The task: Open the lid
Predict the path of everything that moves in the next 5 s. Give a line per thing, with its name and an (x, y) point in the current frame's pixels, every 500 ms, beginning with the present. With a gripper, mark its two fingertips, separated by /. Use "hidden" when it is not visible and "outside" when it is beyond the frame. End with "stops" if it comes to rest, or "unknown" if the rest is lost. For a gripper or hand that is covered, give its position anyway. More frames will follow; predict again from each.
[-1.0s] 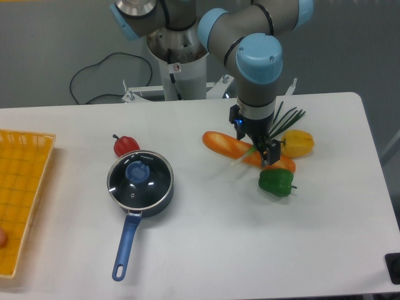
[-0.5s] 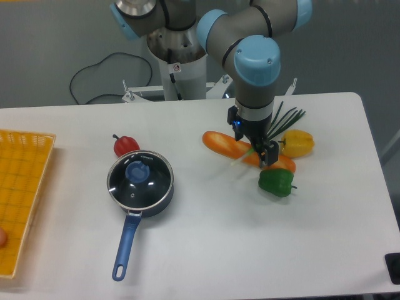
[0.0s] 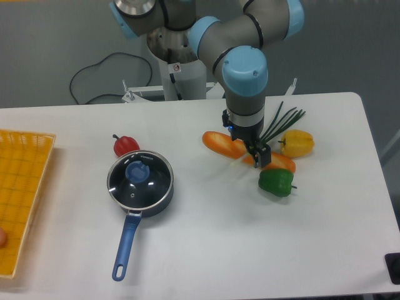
gripper: (258, 164)/(236, 139) (257, 164)/(236, 139) (251, 164)/(229, 139) (249, 158)/(226, 134) (251, 153)/(227, 131) (243, 154)/(217, 134) (224, 163)/(197, 144) (199, 174)/(170, 157) (183, 177)/(154, 161) (167, 182)/(137, 166) (159, 183)/(130, 167)

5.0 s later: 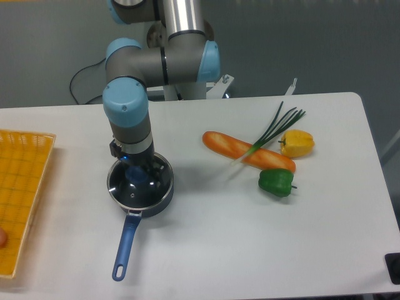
glass lid with blue knob: (140, 179) (140, 179) (140, 179) (140, 179) (140, 179) (140, 179) (140, 180) (142, 181) (149, 183) (165, 179) (185, 175)
gripper: (159, 183)/(130, 167) (151, 188)/(124, 168) (149, 186)/(127, 163) (146, 183)/(124, 161) (146, 183)/(124, 162) (146, 182)/(128, 165) (144, 182)/(131, 170) (144, 183)/(133, 172) (151, 183)/(140, 172) (167, 182)/(156, 169) (191, 175)/(180, 163)

